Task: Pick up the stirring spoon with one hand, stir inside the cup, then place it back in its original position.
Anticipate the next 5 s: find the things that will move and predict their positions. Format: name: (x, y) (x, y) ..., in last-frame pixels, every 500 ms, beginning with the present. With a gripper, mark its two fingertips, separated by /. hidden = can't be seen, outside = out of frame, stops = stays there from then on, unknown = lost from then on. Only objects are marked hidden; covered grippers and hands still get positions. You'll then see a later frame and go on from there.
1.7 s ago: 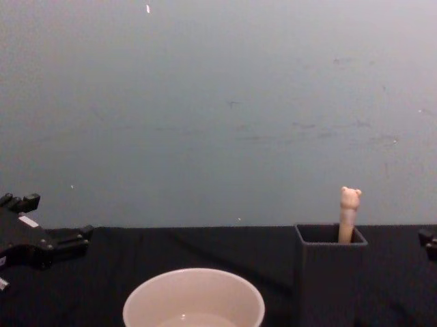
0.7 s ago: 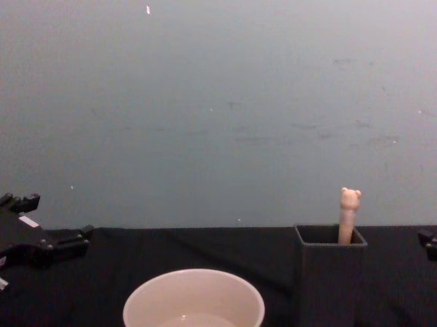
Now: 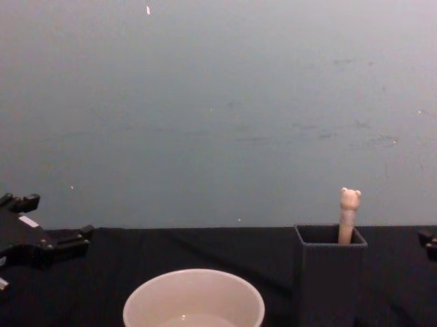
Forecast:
spoon with pink bear handle: (343, 258) (343, 258) (343, 258) (343, 258) (343, 258) (343, 258) (342, 257) (338, 216) (333, 165) (297, 149) (224, 191)
robot's right gripper: (427, 237)/outside (414, 225)/outside (377, 223)/(415, 203) (331, 218)/(369, 200) (321, 218)/(359, 201) (325, 215)/(353, 202) (336, 211)/(347, 206) (337, 195)/(345, 192) (347, 119)/(355, 118) (311, 75)/(319, 74) (218, 139)/(227, 134)

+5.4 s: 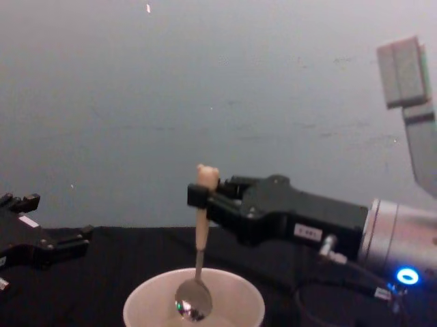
spoon with pink bear handle: (201, 245) (204, 263) (206, 281) (206, 300) (208, 283) (210, 266) (227, 279) (201, 281) (208, 258) (232, 254) (212, 283)
robot's right gripper: (195, 194)/(203, 187) (189, 224)/(197, 216) (224, 227)/(232, 220) (202, 249)/(210, 240) (174, 229)/(183, 221) (203, 217)/(212, 210) (222, 229)/(230, 222) (185, 237)/(194, 229) (201, 209)/(210, 203) (229, 204)/(237, 198) (207, 233)/(215, 225)

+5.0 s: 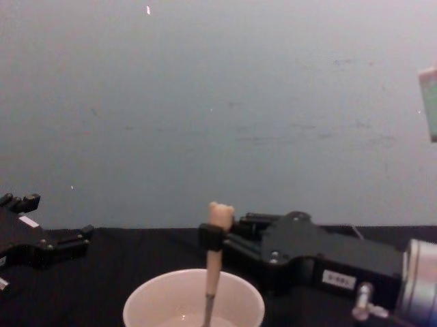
spoon with pink bear handle: (212, 283) (185, 268) (216, 255) (226, 261) (210, 277) (195, 262) (204, 255) (224, 219) (271, 151) (327, 138) (347, 172)
robot's right gripper: (207, 233)/(215, 225) (179, 218)/(188, 211) (213, 204)/(222, 198) (226, 210)/(235, 203) (201, 233)/(209, 225) (179, 211)/(188, 204) (206, 208)/(215, 201) (215, 184)/(224, 178) (270, 84)/(278, 79) (355, 72)/(362, 67) (369, 116)/(376, 111)

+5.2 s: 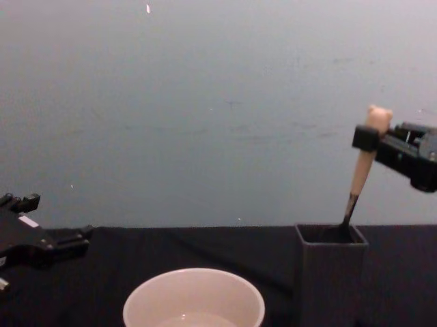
spoon with pink bear handle: (356, 185) (346, 227) (344, 236) (343, 245) (344, 255) stops
robot's right gripper: (360, 136)/(367, 131) (347, 178)/(355, 174) (344, 192)/(352, 189) (342, 203)/(351, 200) (338, 202)/(352, 198) (327, 205)/(360, 195) (334, 162)/(375, 153) (398, 184)/outside (393, 232)/outside (394, 230)/outside (394, 228)/outside

